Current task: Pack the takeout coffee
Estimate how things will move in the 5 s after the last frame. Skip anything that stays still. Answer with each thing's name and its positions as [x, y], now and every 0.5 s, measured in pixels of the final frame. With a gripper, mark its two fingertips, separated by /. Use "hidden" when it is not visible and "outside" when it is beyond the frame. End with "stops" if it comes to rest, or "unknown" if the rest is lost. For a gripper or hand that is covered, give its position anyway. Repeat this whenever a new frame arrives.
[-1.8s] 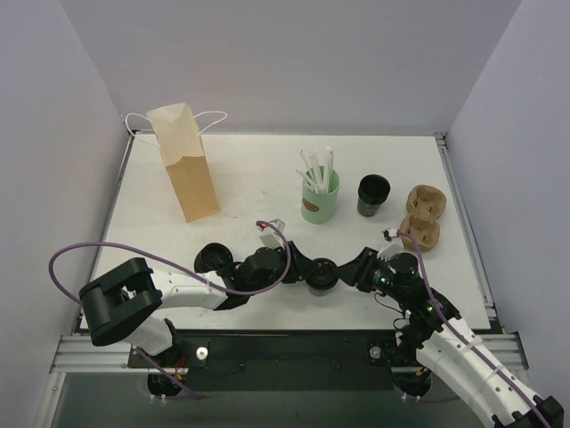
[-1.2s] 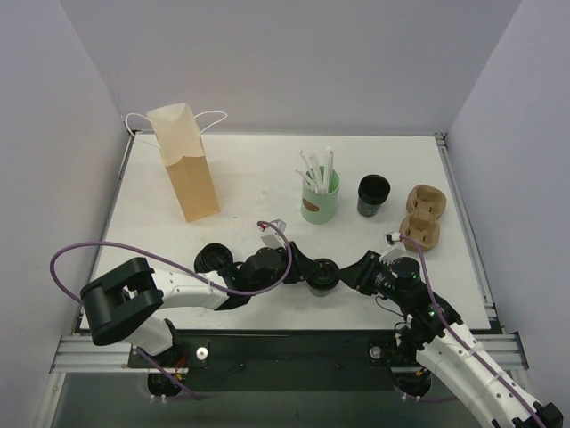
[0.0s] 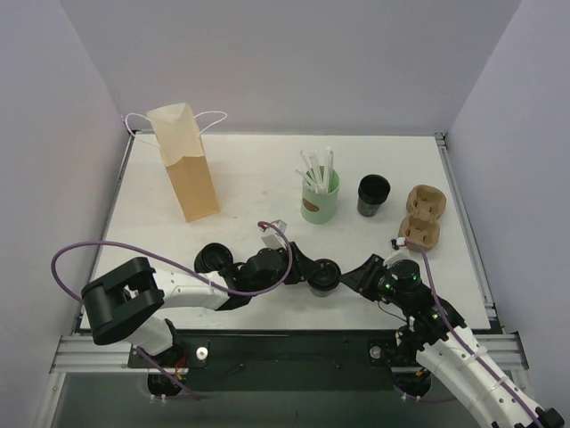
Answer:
black lidded coffee cup: [323, 276] [323, 274] [323, 272] [324, 270] [328, 271] [329, 272] [329, 271] [327, 270] [321, 269] [315, 269] [310, 275]
left gripper: [321, 265]/[314, 279] [319, 263]/[314, 277] [320, 261]/[314, 276] [321, 260]/[315, 275] [323, 260]/[317, 276] [324, 260]/[318, 276] [325, 260]/[319, 275] [323, 260]/[317, 274] [318, 259]/[312, 273] [311, 258]/[306, 275] [303, 258]/[305, 285]
right gripper: [340, 276]/[343, 282] [339, 273]/[342, 279] [339, 269]/[342, 275] [340, 264]/[343, 271] [345, 263]/[348, 270] [346, 260]/[348, 268] [345, 259]/[348, 267] [342, 257]/[345, 264] [335, 254]/[338, 262] [331, 256]/[336, 265] [332, 263]/[342, 278]

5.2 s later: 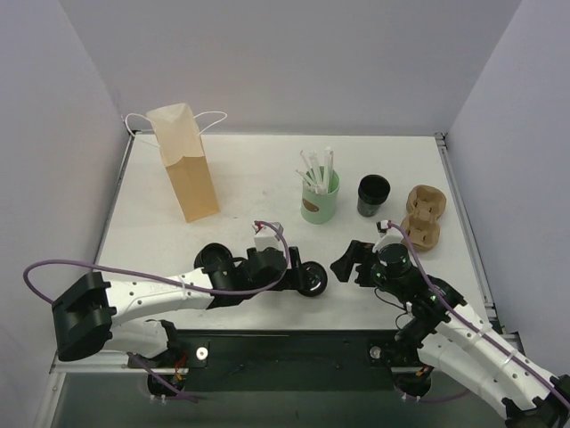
black lidded coffee cup: [307, 277] [289, 293] [272, 299] [254, 292] hidden hidden [251, 284] [277, 265] [302, 261] [315, 261] [340, 257]
left gripper: [299, 259]/[303, 288] [267, 241]/[275, 274] [227, 237]/[240, 271] [188, 248]/[211, 278] [167, 252]/[196, 277] [153, 253]/[189, 273] [155, 254]/[192, 273] [196, 253]/[219, 277] [223, 252]/[239, 275] [229, 249]/[246, 272] [232, 246]/[251, 272]
right gripper: [331, 266]/[343, 282] [317, 270]/[326, 299] [282, 278]/[290, 311] [242, 281]/[248, 306] [229, 277]/[233, 300] [223, 274]/[226, 297] [234, 272]/[237, 297] [281, 258]/[280, 277] [313, 259]/[311, 270] [327, 263]/[324, 270] [351, 263]/[347, 268]

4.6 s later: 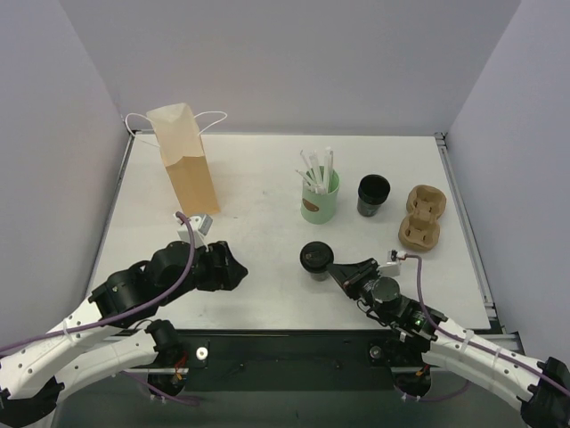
black lidded coffee cup: [317, 260] [347, 256] [375, 253] [391, 255] [387, 252] stops
left gripper: [230, 249]/[247, 272] [233, 245]/[252, 271] [237, 243]/[257, 273] [238, 243]/[258, 274] [235, 238]/[255, 267] [211, 196]/[224, 235] [180, 150]/[192, 171] [187, 141]/[199, 160] [192, 127]/[198, 148] [195, 130]/[195, 152] [186, 134]/[185, 153]
right gripper: [329, 263]/[326, 270] [357, 262]/[353, 268] [384, 263]/[378, 267] [395, 265]/[388, 267] [394, 266]/[388, 268] [348, 262]/[354, 279] [334, 270]/[344, 290] [333, 274]/[344, 295] [332, 276]/[344, 297] stops

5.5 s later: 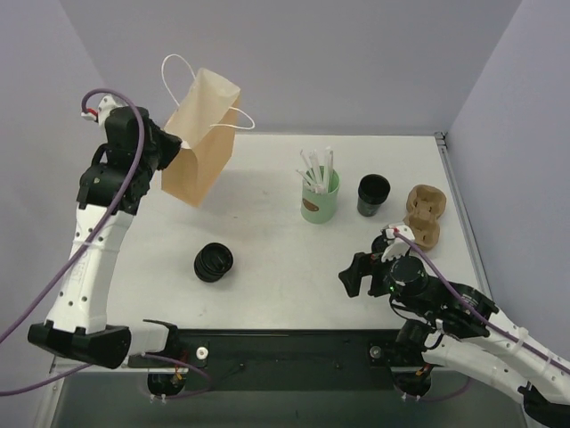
brown paper bag with white handles: [201, 139] [260, 175] [280, 233] [289, 255] [289, 256] [288, 255] [280, 255] [277, 254] [277, 254] [276, 251] [279, 249]
left gripper: [182, 140]/[181, 144] [211, 177]/[209, 182] [232, 222]/[230, 226] [256, 222]/[253, 227] [249, 213]/[247, 219] [250, 219]/[248, 229] [245, 217]/[241, 226] [252, 216]/[247, 226] [247, 205]/[242, 219] [247, 206]/[243, 219] [253, 203]/[248, 215]
right gripper: [339, 275]/[352, 297] [383, 262]/[396, 292] [400, 262]/[412, 293] [395, 259]/[402, 286] [394, 242]/[394, 268] [386, 226]/[382, 253] [342, 233]/[345, 256] [321, 233]/[324, 255] [323, 230]/[327, 252] [319, 231]/[322, 252] [322, 228]/[325, 248]

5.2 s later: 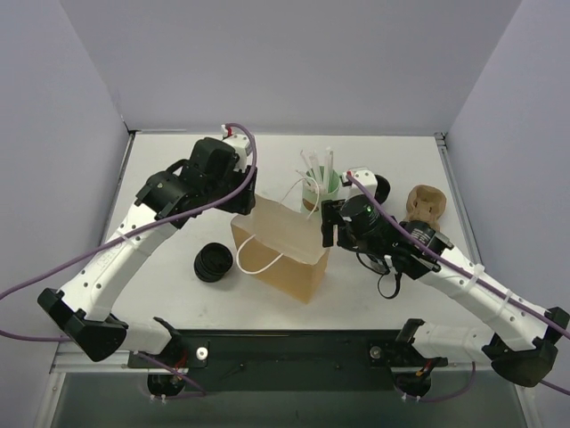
left gripper: [256, 202]/[250, 214] [255, 203]/[249, 216] [269, 203]/[258, 221] [276, 197]/[263, 214] [276, 194]/[262, 212] [253, 203]/[243, 234] [231, 215]/[225, 256] [223, 229]/[220, 264] [221, 233]/[217, 265] stops
right gripper: [323, 227]/[326, 247] [329, 220]/[332, 240] [321, 223]/[324, 243] [324, 223]/[325, 242] [327, 219]/[329, 237] [342, 201]/[345, 220] [363, 185]/[368, 201] [397, 189]/[414, 198] [408, 201]/[425, 210] [416, 210]/[433, 219] [420, 206]/[435, 215]

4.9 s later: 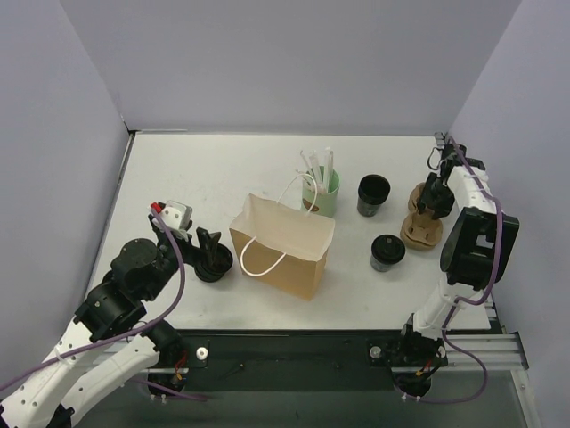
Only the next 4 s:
brown cardboard cup carrier: [426, 213] [425, 197] [354, 178] [299, 183] [284, 215] [283, 225] [284, 226] [285, 231] [286, 235]
left gripper: [219, 234]/[215, 262] [221, 231]/[216, 258] [233, 220]/[226, 243] [240, 219]/[233, 234] [238, 218]/[233, 228] [238, 216]/[233, 226] stops
right gripper: [419, 208]/[435, 217] [418, 195]/[429, 201] [350, 184]/[359, 191] [299, 192]/[306, 200] [279, 214]/[287, 227] [272, 219]/[284, 234] [268, 221]/[283, 236] [268, 225]/[284, 240] [268, 229]/[284, 244]

